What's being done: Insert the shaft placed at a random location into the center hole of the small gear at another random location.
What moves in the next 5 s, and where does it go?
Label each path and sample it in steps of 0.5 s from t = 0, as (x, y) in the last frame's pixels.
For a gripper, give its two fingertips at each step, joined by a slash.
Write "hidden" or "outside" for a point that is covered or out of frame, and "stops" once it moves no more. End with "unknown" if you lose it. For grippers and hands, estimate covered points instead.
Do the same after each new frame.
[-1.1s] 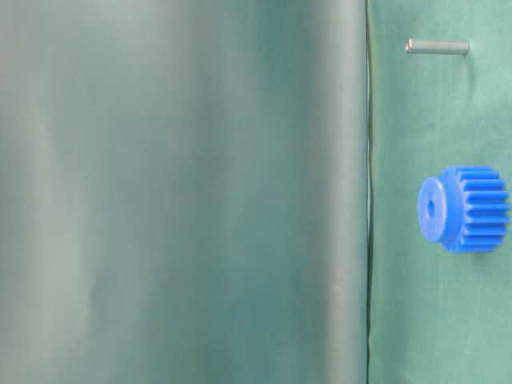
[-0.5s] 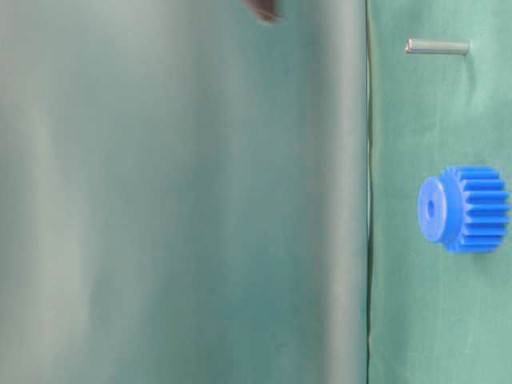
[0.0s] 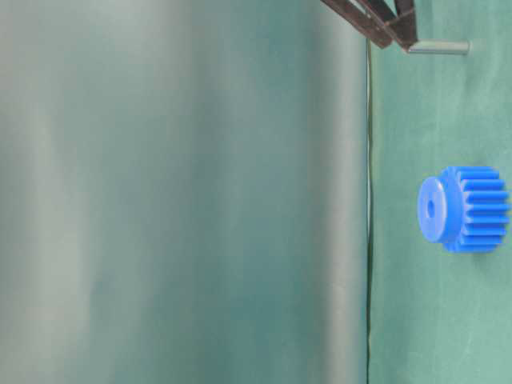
silver metal shaft: (438, 47) (438, 47) (388, 55) (351, 80) (342, 148) (352, 216) (383, 214) (414, 211) (439, 209) (449, 209) hidden
black robot gripper: (410, 50)/(386, 46) (417, 55)/(409, 54) (365, 62)/(359, 61) (326, 88)/(322, 87) (317, 159)/(312, 157) (328, 228)/(323, 226) (360, 226)/(355, 223) (391, 224)/(386, 221) (418, 222)/(411, 218) (431, 222)/(422, 217) (441, 228)/(406, 212)

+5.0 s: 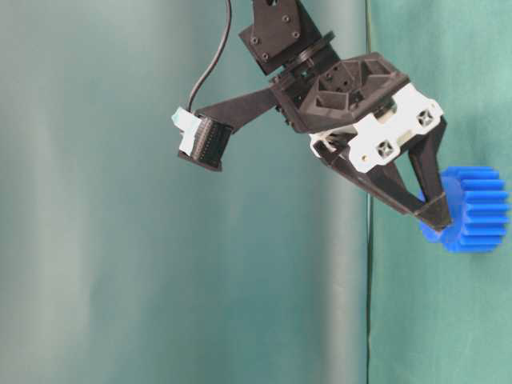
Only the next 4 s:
black robot gripper: (446, 228)/(410, 212) (375, 229)/(352, 218) (330, 199)/(315, 189) (287, 93)/(273, 93) (254, 21)/(247, 22) (251, 9)/(245, 10) (255, 11)/(249, 12) stops

